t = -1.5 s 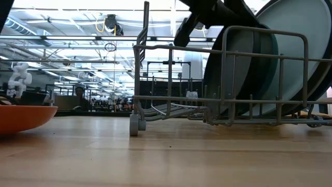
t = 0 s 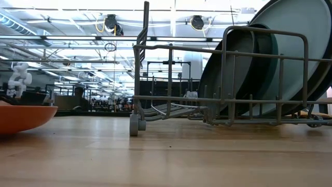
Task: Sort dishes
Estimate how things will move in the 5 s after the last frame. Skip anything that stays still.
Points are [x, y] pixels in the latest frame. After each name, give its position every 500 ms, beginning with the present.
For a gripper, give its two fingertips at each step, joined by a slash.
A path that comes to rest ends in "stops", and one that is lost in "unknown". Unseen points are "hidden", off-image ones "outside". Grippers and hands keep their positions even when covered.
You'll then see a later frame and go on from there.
orange plate: [6, 118] [6, 118] [6, 118] [6, 102] [16, 92] [92, 0] hidden hidden hidden [225, 22] [216, 37]

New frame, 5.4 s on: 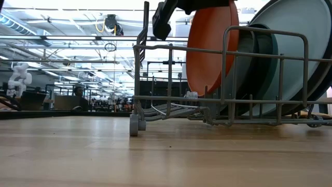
orange plate: [212, 45] [213, 52] [208, 46] [202, 50] [200, 55] [208, 50] [208, 55] [214, 52] [217, 38] [204, 40] [200, 43]
gray wire dish rack: [234, 81] [234, 81] [229, 82] [227, 82] [228, 82] [233, 82] [235, 82] [239, 83] [241, 83] [230, 83] [223, 83]
small gray plate with black rim: [232, 73] [233, 72] [228, 72] [227, 72] [227, 72] [231, 72] [231, 72] [235, 72] [237, 72] [228, 72] [224, 72]
small teal plate: [247, 71] [247, 71] [244, 71] [243, 71] [244, 71] [247, 71] [248, 71] [251, 71] [253, 71] [245, 71] [240, 70]
large pale blue plate: [286, 57] [286, 57] [282, 57] [280, 57] [280, 56] [285, 57] [287, 57] [290, 57] [292, 57] [282, 57] [276, 56]
large dark gray plate: [298, 57] [298, 57] [293, 57] [290, 57] [291, 57] [297, 57] [298, 58] [302, 58] [303, 58] [293, 57] [288, 57]
large navy plate: [309, 58] [309, 58] [304, 58] [301, 58] [302, 58] [307, 58] [309, 59] [312, 59] [314, 59] [304, 58] [298, 58]
robot's left gripper: outside [235, 8]/[235, 7] outside [212, 5]/[212, 5] [215, 12]/[217, 9] [223, 1]/[224, 1] [223, 12]/[224, 12] [230, 10]/[230, 10] outside outside outside

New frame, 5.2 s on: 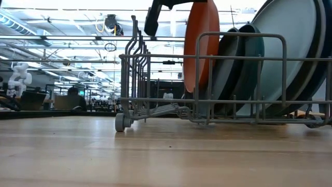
orange plate: [201, 45] [202, 52] [205, 58] [211, 52] [206, 56] [205, 58] [205, 58] [205, 58] [205, 58] [206, 55] [214, 42]
gray wire dish rack: [222, 84] [222, 84] [222, 84] [229, 82] [229, 82] [229, 82] [229, 82] [230, 81] [231, 81] [236, 79] [252, 71]
small gray plate with black rim: [223, 72] [223, 72] [223, 72] [229, 72] [229, 72] [229, 72] [229, 72] [230, 71] [230, 71] [234, 70] [249, 63]
small teal plate: [239, 70] [239, 70] [239, 70] [245, 70] [245, 70] [245, 70] [245, 70] [246, 69] [247, 69] [251, 68] [269, 61]
large pale blue plate: [275, 56] [275, 56] [275, 56] [283, 56] [283, 56] [283, 56] [283, 56] [284, 55] [285, 55] [290, 53] [309, 46]
large dark gray plate: [286, 57] [286, 57] [286, 57] [294, 56] [294, 56] [294, 56] [294, 56] [295, 56] [296, 55] [302, 54] [317, 50]
large navy plate: [297, 58] [297, 58] [297, 58] [305, 57] [305, 57] [305, 57] [305, 57] [306, 57] [307, 56] [312, 55] [328, 51]
robot's left gripper: outside [215, 7]/[215, 7] [221, 17]/[221, 17] outside [221, 9]/[221, 9] [218, 15]/[218, 15] [219, 15]/[219, 15] [219, 13]/[219, 13] [218, 14]/[218, 14] [217, 3]/outside outside
robot's right gripper: outside outside outside outside outside outside outside [191, 7]/[191, 7] [192, 33]/[192, 33] [192, 34]/[192, 34] [193, 43]/[193, 43]

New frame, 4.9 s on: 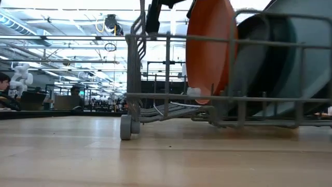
orange plate: [212, 46] [219, 27] [214, 31] [208, 38] [208, 38] [208, 38] [205, 38] [203, 37] [201, 37] [195, 31] [187, 25]
gray wire dish rack: [248, 74] [270, 59] [255, 63] [238, 68] stops
small gray plate with black rim: [245, 65] [267, 51] [255, 53] [239, 57] stops
small teal plate: [262, 64] [293, 49] [281, 51] [265, 55] stops
large pale blue plate: [304, 49] [329, 34] [320, 36] [308, 39] stops
large dark gray plate: [317, 50] hidden hidden [329, 43] stops
robot's right gripper: [192, 37]/[192, 37] [189, 45]/[189, 45] [190, 45]/[189, 45] [203, 23]/[195, 23] outside outside [220, 4]/outside [222, 9]/[197, 3] [220, 8]/[196, 3] [225, 13]/[199, 9] [222, 10]/[198, 4]

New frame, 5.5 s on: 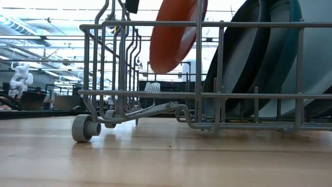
orange plate: [179, 18] [184, 20] [189, 22] [193, 23] [197, 33] [200, 43] [214, 44] [219, 42] [219, 47] [218, 50] [217, 50]
gray wire dish rack: [237, 68] [234, 70] [232, 71] stops
small teal plate: [264, 56] [261, 56] [259, 56] [257, 57] [257, 57] [257, 57] [257, 57] [257, 57] [257, 57] [261, 57] [260, 57]
large pale blue plate: [307, 39] [303, 41] [299, 42] stops
large dark gray plate: [328, 43] [324, 44] [321, 45] stops
robot's right gripper: [232, 5]/outside outside outside outside outside outside outside outside outside outside outside

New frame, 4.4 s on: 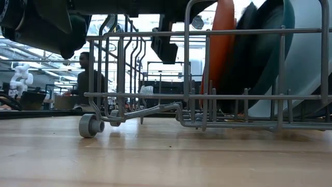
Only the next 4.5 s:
orange plate: [218, 50] [219, 51] [209, 47] [200, 43] [189, 41] [183, 38] [191, 38] [195, 42] [198, 40] [197, 30]
gray wire dish rack: [231, 72] [231, 72] [232, 72] [231, 72] [222, 71] [214, 71] stops
small gray plate with black rim: [239, 60] [238, 59] [236, 59] [233, 59] [227, 59] [220, 59] stops
small teal plate: [261, 57] [260, 57] [259, 56] [257, 56] [251, 56] [244, 56] [244, 56] [244, 56] [244, 56] [242, 57]
large pale blue plate: [297, 43] [297, 42] [298, 42] [297, 42] [291, 42] [285, 42] stops
large dark gray plate: [318, 45] [319, 45] [319, 45] [318, 45] [312, 44] [306, 44] [306, 44] [306, 44] [305, 44] [303, 45]
large navy plate: [331, 50] [331, 50] [331, 50] [331, 50] [328, 49] [325, 48] [325, 48] [325, 48] [324, 49] [322, 50]

